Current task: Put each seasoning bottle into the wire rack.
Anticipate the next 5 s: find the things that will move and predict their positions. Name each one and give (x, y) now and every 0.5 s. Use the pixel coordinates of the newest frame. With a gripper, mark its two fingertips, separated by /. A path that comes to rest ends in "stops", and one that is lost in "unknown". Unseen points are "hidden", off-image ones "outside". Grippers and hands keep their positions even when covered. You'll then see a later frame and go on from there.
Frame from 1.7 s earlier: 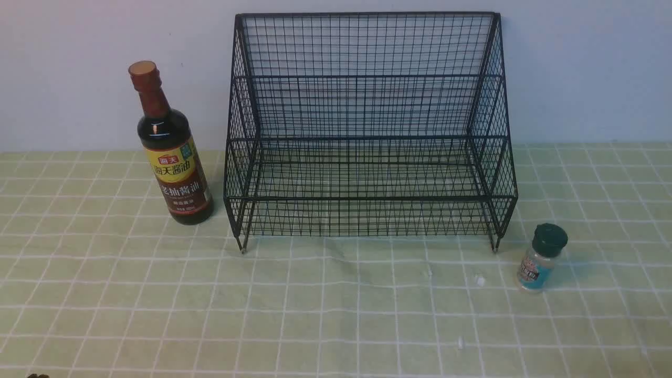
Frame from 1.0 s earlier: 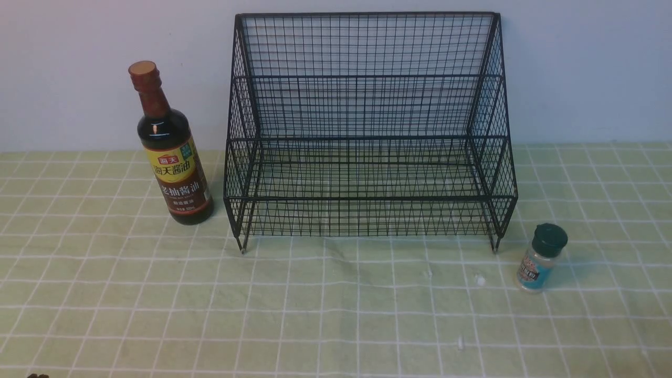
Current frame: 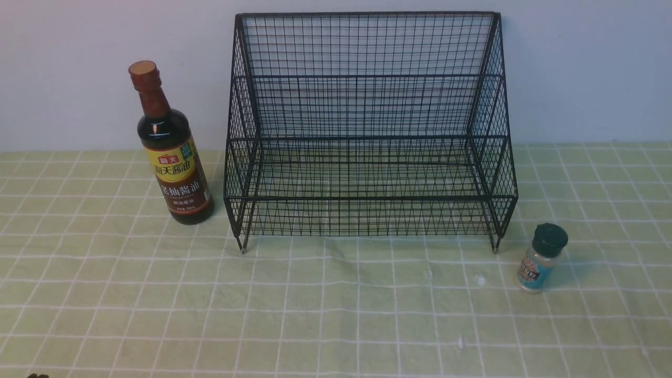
small green-capped spice shaker: (542, 257) (542, 257) (542, 257) (542, 257) (548, 255) (522, 213) (489, 162) (479, 166) (476, 182) (474, 192) (474, 192)
robot's right gripper: outside outside (597, 216)/(598, 216) (536, 233)/(582, 227) (534, 257)/(562, 251) (579, 163)/(614, 156) (482, 136)/(509, 126) (463, 184)/(487, 175) (460, 183)/(498, 171) (632, 4)/(648, 1) outside

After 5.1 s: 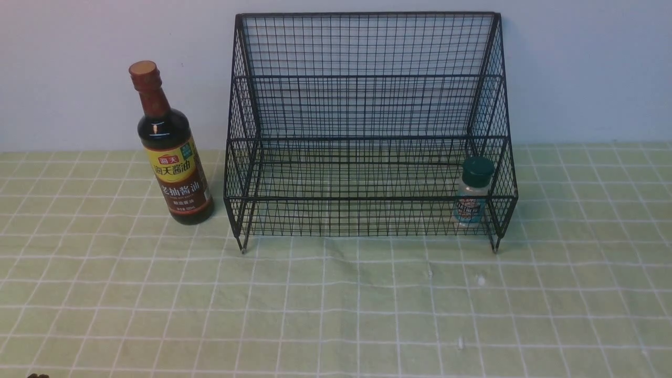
robot's left gripper: outside outside outside outside outside outside outside (13, 86)/(14, 86) (71, 10)/(114, 10) (124, 64)/(173, 69) (133, 76)/(178, 80)

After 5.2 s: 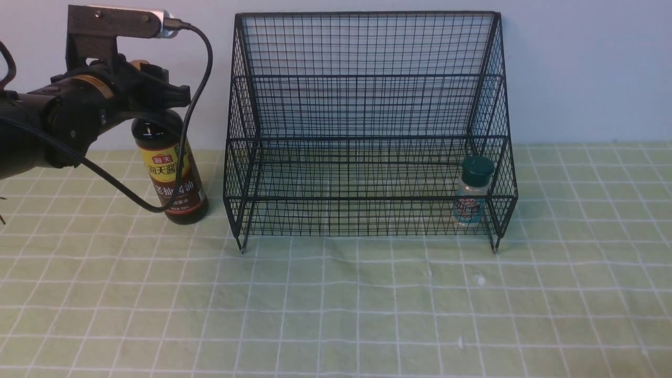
dark soy sauce bottle: (166, 149) (132, 108) (148, 36) (227, 37) (259, 56) (263, 85) (267, 114) stops
robot's left gripper: (145, 77)/(167, 79) (117, 29)/(142, 32) outside outside outside (260, 35)/(281, 39) (255, 34)/(283, 39) outside outside outside outside

